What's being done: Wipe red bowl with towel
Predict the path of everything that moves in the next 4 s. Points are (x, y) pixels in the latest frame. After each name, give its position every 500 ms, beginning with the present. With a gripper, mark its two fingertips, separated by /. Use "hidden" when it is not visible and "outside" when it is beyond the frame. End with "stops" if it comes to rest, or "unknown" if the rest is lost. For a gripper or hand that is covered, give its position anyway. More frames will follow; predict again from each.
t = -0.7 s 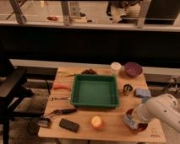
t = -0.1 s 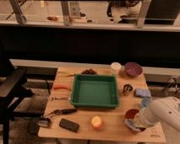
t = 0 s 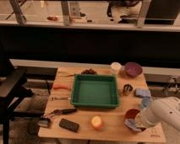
blue towel: (133, 125) (135, 124) (134, 122) (131, 120) (130, 118) (131, 118) (132, 120) stops
robot's right gripper: (137, 123)/(137, 122) (143, 123)/(143, 121) (139, 118)/(139, 117) (132, 115)/(132, 113) (132, 112)/(132, 111) (133, 114)/(133, 111) (137, 118)/(135, 111) (140, 123)/(136, 104) (142, 124)/(138, 101)

